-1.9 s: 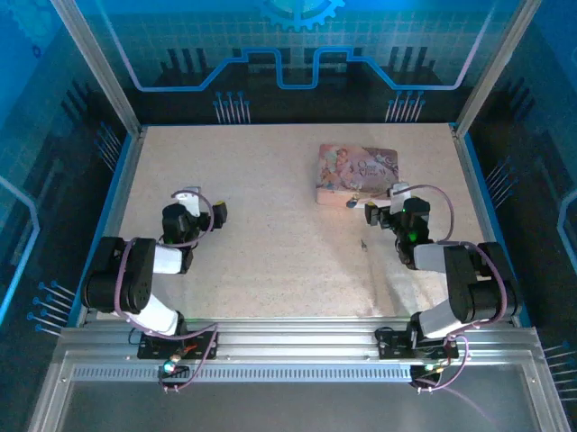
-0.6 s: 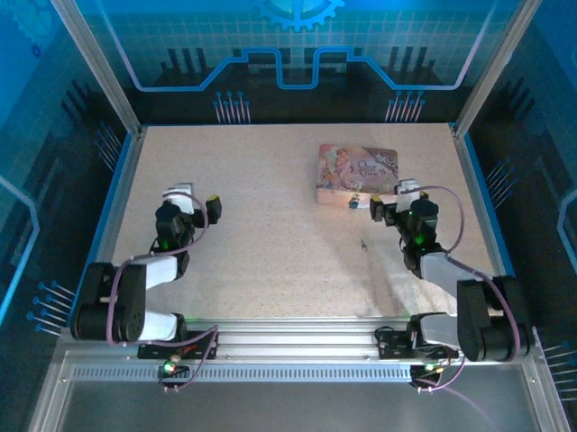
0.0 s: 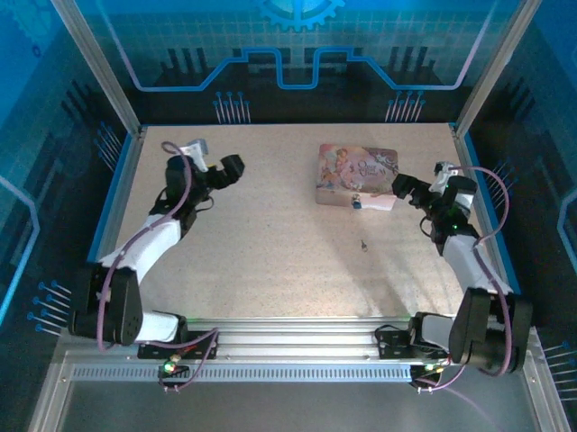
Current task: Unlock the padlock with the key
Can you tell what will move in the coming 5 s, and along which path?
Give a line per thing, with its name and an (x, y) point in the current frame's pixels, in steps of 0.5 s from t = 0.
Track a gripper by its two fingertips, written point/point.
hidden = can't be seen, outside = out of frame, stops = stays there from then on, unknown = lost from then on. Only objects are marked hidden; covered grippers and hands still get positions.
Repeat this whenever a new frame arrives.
pink illustrated tin box: (357, 176) (357, 176) (355, 176) (353, 176) (339, 182) (314, 196) (309, 202) stops
small blue padlock: (356, 203) (352, 203) (350, 203) (349, 202) (335, 208) (301, 221) (298, 228) stops
robot's left gripper: (215, 167)/(239, 159) (276, 172)/(296, 163) (302, 173)/(322, 165) (313, 178)/(329, 172) (299, 182)/(316, 174) (274, 191)/(292, 183) (261, 193)/(281, 184) (255, 206)/(275, 199) (256, 217)/(277, 210) stops
robot's right gripper: (399, 177)/(424, 186) (394, 168)/(412, 183) (385, 167)/(399, 182) (376, 167)/(390, 180) (360, 176)/(376, 188) (332, 200)/(351, 208) (332, 207)/(354, 212) (355, 230)/(376, 232) (356, 247)/(370, 247) (359, 248)/(369, 248) (362, 248)/(367, 248)

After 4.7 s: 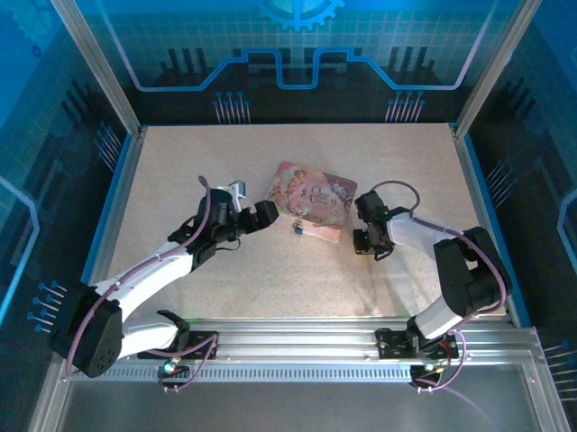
small metal key: hidden hidden hidden hidden (344, 225) (330, 228) (323, 231) hidden hidden hidden (313, 218)
robot's left gripper: (255, 217)/(276, 209) (255, 218)/(276, 210) (255, 218)/(276, 210) (256, 219)/(276, 211) (277, 213)/(291, 208) (308, 215)/(320, 213) (314, 217)/(325, 212) (314, 222)/(323, 217) (317, 220)/(320, 218) (317, 219)/(318, 219) (312, 214)/(312, 214)
robot's right gripper: (361, 248)/(368, 248) (363, 248)/(367, 247) (364, 247)/(365, 247) (365, 241)/(365, 241) (352, 229)/(352, 229) (332, 231)/(332, 231) (327, 233)/(327, 233) (325, 228)/(325, 228) (324, 226)/(324, 226) (324, 232)/(337, 221) (331, 229)/(341, 218)

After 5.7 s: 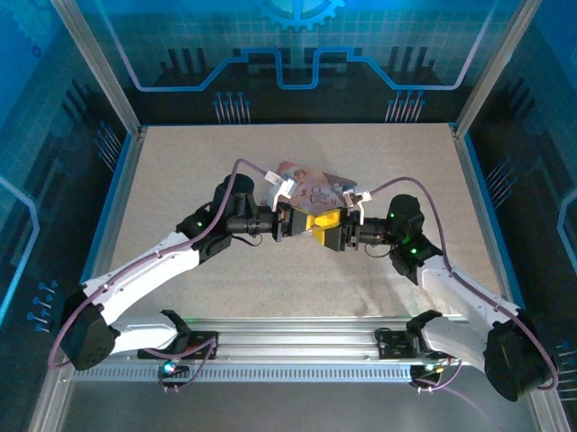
robot's left gripper: (314, 219)/(314, 219) (314, 219)/(314, 219) (310, 216)/(311, 216) (309, 215)/(309, 215) (301, 210)/(306, 213) (272, 215)/(288, 221) (270, 234)/(287, 238) (274, 234)/(290, 239) (278, 235)/(294, 240) (280, 235)/(296, 240) (284, 227)/(300, 233)
robot's right gripper: (314, 231)/(316, 221) (308, 231)/(309, 223) (308, 230)/(308, 225) (308, 225)/(308, 224) (311, 223)/(311, 223) (316, 226)/(316, 226) (320, 220)/(320, 220) (320, 215)/(321, 215) (323, 219)/(324, 219) stops

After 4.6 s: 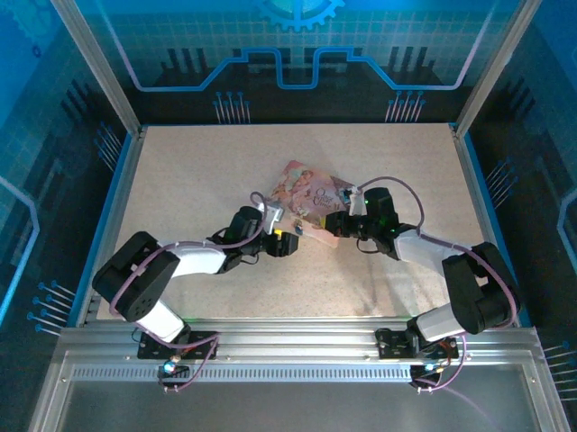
small metal key: (320, 219) (320, 219) (320, 219) (320, 219) (319, 219) (318, 219) (322, 222) (322, 236) (318, 246) stops
robot's left gripper: (281, 233)/(297, 239) (285, 226)/(300, 232) (289, 227)/(302, 232) (294, 229)/(305, 233) (297, 229)/(307, 233) (300, 229)/(307, 231) (301, 231)/(306, 231) (299, 236)/(303, 235) (303, 236)/(306, 234) stops
robot's right gripper: (323, 222)/(323, 222) (323, 222)/(323, 222) (323, 222)/(323, 222) (323, 222)/(323, 222) (322, 222)/(323, 222) (321, 223)/(322, 223) (323, 225)/(323, 225) (328, 234)/(328, 234) (321, 253)/(322, 253) (320, 251)/(320, 250) (319, 247)/(319, 246)

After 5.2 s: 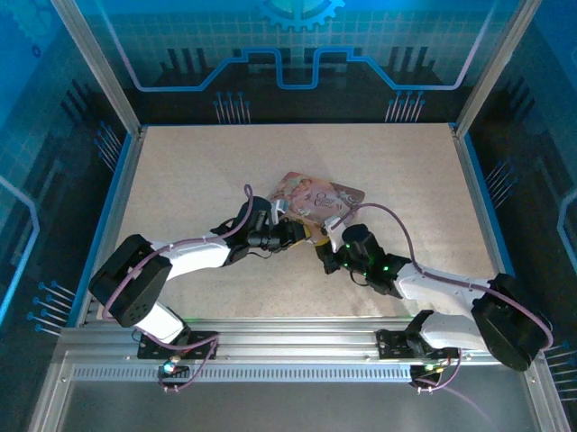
pink illustrated tin box: (315, 212) (314, 211) (312, 209) (311, 208) (308, 207) (305, 204) (303, 203) stops
small blue padlock: (307, 234) (306, 234) (305, 233) (303, 232) (302, 230) (301, 229) (300, 227) (300, 227) (298, 225) (297, 225) (298, 230)
small metal key: (313, 243) (312, 242) (311, 241) (310, 239) (308, 237) (308, 235) (306, 234) (305, 233) (303, 230) (302, 230) (303, 234)
robot's left gripper: (304, 237)/(307, 235) (304, 237)/(307, 235) (304, 236)/(307, 234) (303, 234)/(306, 232) (301, 234)/(305, 231) (300, 232)/(303, 230) (299, 232)/(302, 230) (299, 231)/(303, 229) (298, 229)/(302, 226) (298, 227)/(301, 224) (299, 237)/(302, 234)
robot's right gripper: (317, 245)/(317, 245) (316, 244)/(316, 244) (315, 242)/(315, 242) (313, 240)/(314, 240) (312, 239)/(312, 239) (310, 237)/(310, 237) (310, 236)/(310, 236) (310, 234)/(310, 234) (306, 230)/(306, 230) (304, 227)/(304, 227) (306, 239)/(306, 239)

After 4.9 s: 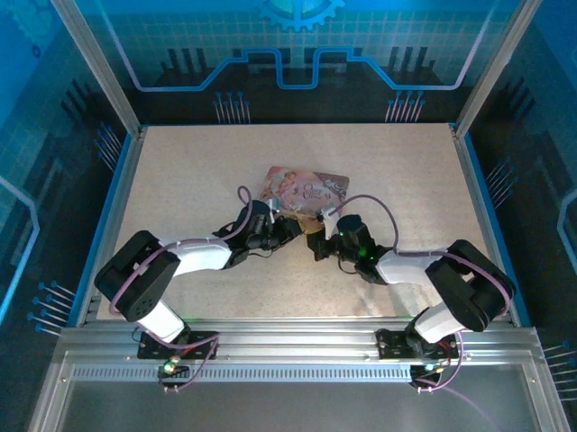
pink illustrated tin box: (303, 198) (305, 203) (303, 203) (301, 205) (300, 205) (300, 206) (299, 206) (295, 211) (292, 214) stops
small blue padlock: (298, 228) (298, 237) (296, 239) (292, 240) (290, 240) (289, 240) (288, 240) (281, 239) (277, 241) stops
small metal key: (303, 232) (302, 242) (300, 245) (296, 245) (293, 245) (293, 245) (292, 245) (287, 245) (282, 247) stops
robot's left gripper: (299, 232)/(302, 230) (298, 243)/(302, 239) (294, 248)/(302, 242) (284, 247)/(292, 239) (288, 246)/(293, 239) (290, 244)/(292, 241) (288, 242)/(289, 241) (283, 241)/(284, 239) (279, 244)/(280, 242) stops
robot's right gripper: (306, 234)/(306, 234) (304, 246)/(304, 246) (301, 247)/(302, 247) (296, 248)/(297, 248) (294, 250)/(294, 250) (293, 248)/(294, 249) (295, 247)/(302, 250) (305, 245)/(323, 238) (298, 262)/(310, 236) (288, 261)/(292, 240) (287, 252)/(288, 244)

